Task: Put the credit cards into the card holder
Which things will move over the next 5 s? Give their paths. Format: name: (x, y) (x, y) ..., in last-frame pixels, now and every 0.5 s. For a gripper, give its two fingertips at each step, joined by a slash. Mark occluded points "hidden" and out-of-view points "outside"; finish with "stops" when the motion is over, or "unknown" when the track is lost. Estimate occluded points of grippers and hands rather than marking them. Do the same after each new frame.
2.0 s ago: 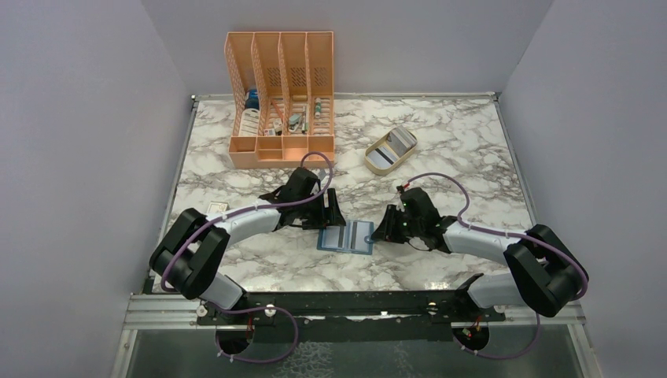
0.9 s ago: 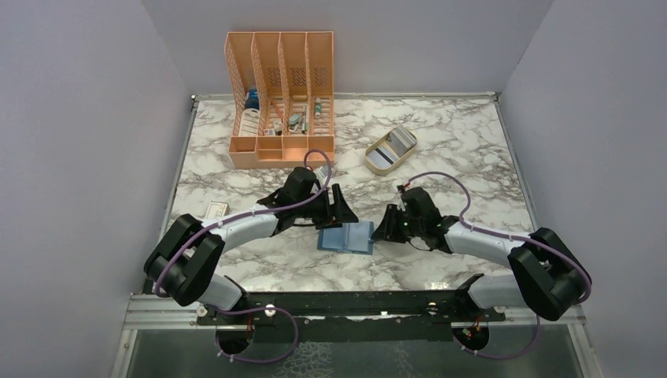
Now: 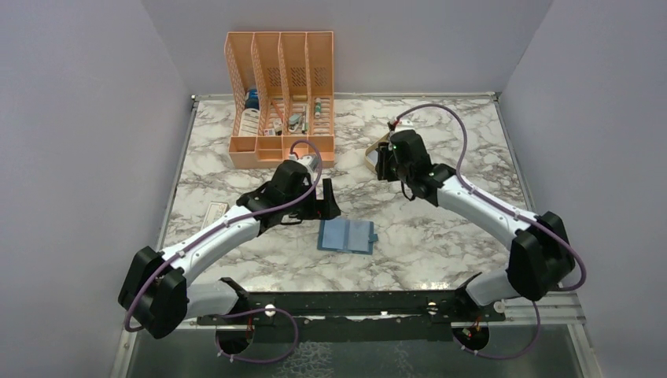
robot's left gripper: (314, 212)/(339, 212) (303, 207)/(330, 216) (301, 207)/(327, 217) (298, 206)/(325, 216) (298, 206)/(325, 215) (298, 206)/(325, 216) (298, 206)/(325, 216) (297, 205)/(324, 215) (297, 205)/(324, 215) (298, 206)/(324, 216) (310, 221)/(319, 223)
robot's right gripper: (378, 167)/(389, 165) (389, 144)/(400, 140) (396, 138)/(408, 132) (398, 140)/(408, 134) (403, 132)/(407, 129) (393, 139)/(405, 132) (398, 142)/(407, 136) (400, 139)/(406, 134) (402, 136)/(406, 133) (399, 134)/(400, 133) (397, 152)/(398, 152)

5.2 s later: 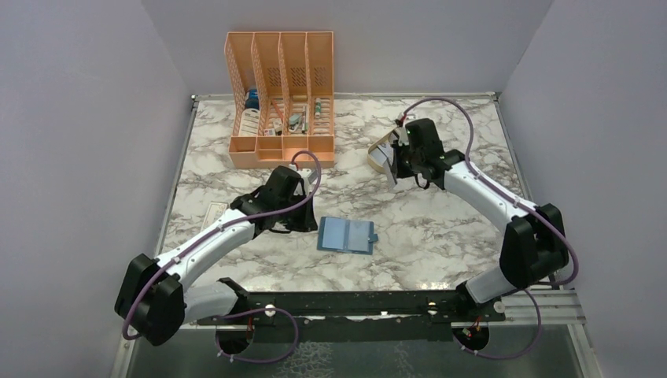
grey card with black stripe: (391, 171) (371, 204) (357, 228) (354, 233) (352, 233) (351, 233) (349, 232) stops
robot's left gripper: (316, 227)/(317, 227) (323, 237)/(323, 237) (324, 238)/(324, 238) (323, 240)/(323, 240) (323, 241)/(323, 241) (319, 238)/(321, 237) (316, 235)/(317, 235) (316, 236)/(316, 236) (316, 236)/(317, 235) stops
robot's right gripper: (392, 170)/(393, 170) (375, 204)/(376, 204) (363, 219)/(364, 220) (361, 230)/(361, 230) (357, 230)/(357, 231) (357, 230)/(358, 230) (355, 229)/(355, 229) stops

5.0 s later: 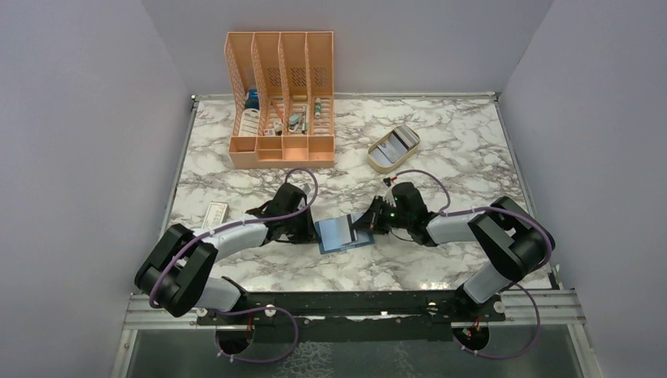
robot's left gripper: (319, 240)/(320, 240) (320, 240)/(320, 240) (321, 240)/(322, 240) (324, 240)/(325, 240) (325, 239)/(326, 238) (320, 228)/(330, 226) (309, 211)/(335, 211) (305, 202)/(331, 209) (309, 208)/(334, 216) stops
robot's right gripper: (352, 226)/(353, 227) (351, 229)/(352, 230) (346, 226)/(355, 227) (341, 230)/(349, 230) (339, 232)/(347, 233) (340, 226)/(348, 225) (353, 186)/(364, 184) (372, 151)/(384, 148) (394, 136)/(407, 131) stops

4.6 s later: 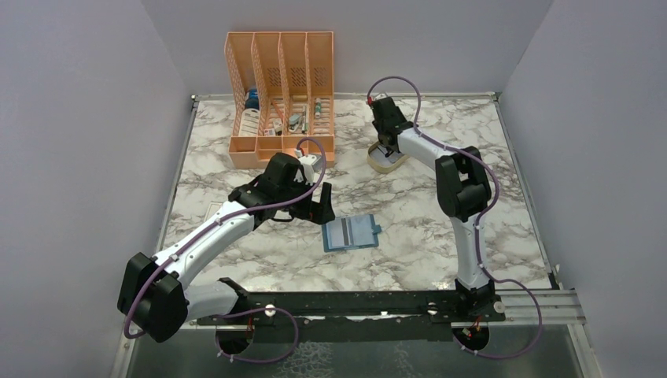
grey card with black stripe: hidden hidden hidden hidden (389, 161) (372, 184) (355, 205) (349, 210) (345, 214) (341, 226) (343, 235)
robot's left gripper: (309, 208)/(334, 217) (309, 209)/(334, 217) (308, 209)/(333, 217) (308, 210)/(332, 218) (310, 216)/(333, 218) (317, 201)/(336, 200) (332, 204)/(341, 199) (340, 198)/(340, 198) (337, 205)/(337, 205) (336, 216)/(336, 216) (340, 228)/(340, 228)
robot's right gripper: (398, 138)/(408, 131) (400, 136)/(407, 132) (402, 134)/(407, 131) (403, 129)/(405, 128) (395, 143)/(396, 143) (375, 177)/(376, 177) (360, 202)/(360, 202) (355, 197)/(355, 197) (354, 206)/(358, 207) (363, 217)/(371, 217) (369, 218)/(379, 216)

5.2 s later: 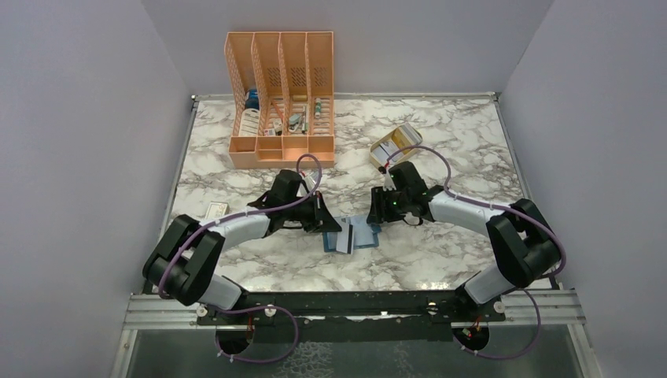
robot's right gripper: (368, 221)/(378, 219) (368, 221)/(373, 220) (367, 223)/(372, 223) (370, 228)/(374, 228) (370, 228)/(374, 228) (370, 228)/(374, 228) (369, 228)/(373, 228) (369, 231)/(376, 232) (370, 235)/(377, 235) (367, 238)/(374, 238) (364, 240)/(370, 241)

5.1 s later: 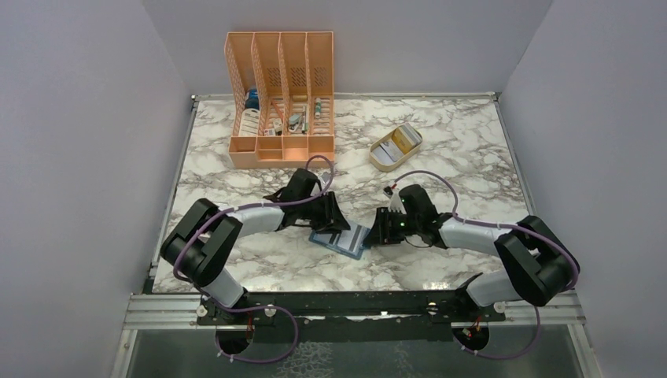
robot's left gripper: (342, 230)/(349, 227) (320, 213)/(330, 208) (309, 223)/(322, 216) (310, 226)/(323, 219) (307, 226)/(318, 217) (305, 229)/(316, 220) (305, 230)/(316, 220) (306, 231)/(317, 221) (311, 229)/(321, 219) stops
robot's right gripper: (364, 242)/(370, 242) (362, 239)/(369, 236) (355, 245)/(363, 239) (352, 247)/(359, 239) (354, 246)/(359, 239) (356, 250)/(362, 240) (358, 250)/(362, 242) (351, 242)/(353, 239) (354, 242)/(357, 238) (356, 240)/(363, 232) (368, 241)/(377, 235)

